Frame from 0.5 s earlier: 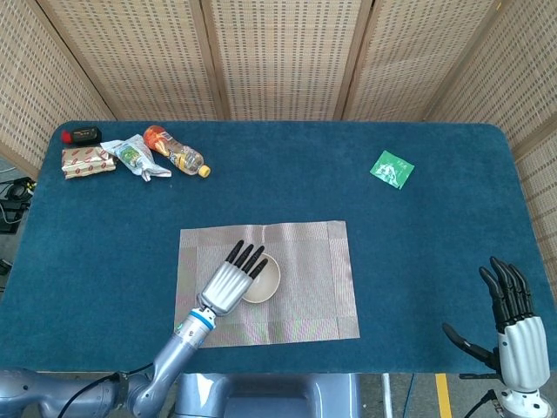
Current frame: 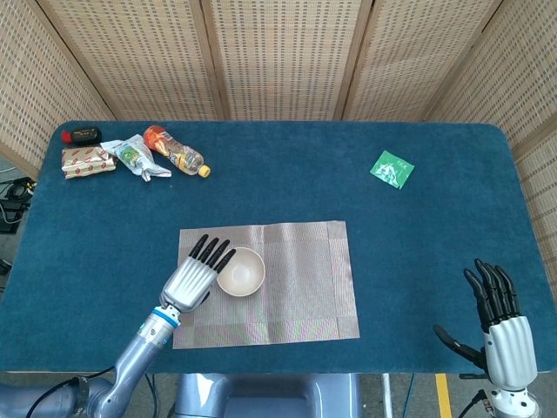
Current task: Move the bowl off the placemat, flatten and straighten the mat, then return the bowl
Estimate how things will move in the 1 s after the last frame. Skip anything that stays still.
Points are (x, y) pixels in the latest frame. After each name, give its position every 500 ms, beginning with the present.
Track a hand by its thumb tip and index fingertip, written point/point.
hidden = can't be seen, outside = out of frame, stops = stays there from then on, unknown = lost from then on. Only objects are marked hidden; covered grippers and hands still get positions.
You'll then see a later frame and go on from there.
left robot hand: (210, 293)/(234, 250) (159, 288)/(170, 237) (86, 318)/(84, 259)
right robot hand: (435, 327)/(466, 270) (435, 327)/(460, 269) (436, 331)/(439, 272)

